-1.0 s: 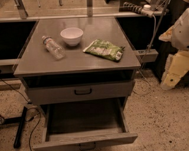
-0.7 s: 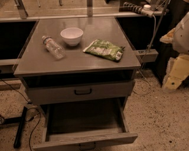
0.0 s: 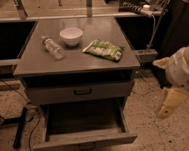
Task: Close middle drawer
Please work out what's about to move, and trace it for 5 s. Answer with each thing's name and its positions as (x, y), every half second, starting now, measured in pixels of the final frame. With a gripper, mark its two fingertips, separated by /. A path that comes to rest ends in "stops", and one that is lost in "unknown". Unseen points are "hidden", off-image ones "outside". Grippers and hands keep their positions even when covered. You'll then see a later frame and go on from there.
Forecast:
robot gripper: (153, 63)/(160, 117) (149, 80)/(155, 132) (146, 93)/(151, 141) (144, 94)/(149, 142) (135, 107)/(138, 142) (127, 122)/(127, 138) (124, 131)/(125, 134) (126, 128)/(126, 132) (127, 128)/(126, 132) (119, 136)/(119, 140) (113, 143)/(113, 146)

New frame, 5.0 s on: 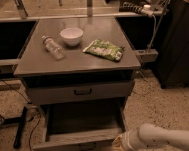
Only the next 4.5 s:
grey drawer with black handle: (85, 126) (85, 126) (85, 126) (85, 123) (84, 117) (84, 110) (84, 104) (83, 101) stops
robot gripper: (113, 143)/(113, 146) (110, 145)/(111, 148) (110, 145)/(111, 148) (111, 142)/(112, 149) (113, 133)/(114, 150) (113, 126)/(114, 147) (109, 120)/(108, 135) (108, 117)/(107, 124) (108, 111)/(107, 127) (109, 109)/(108, 132)

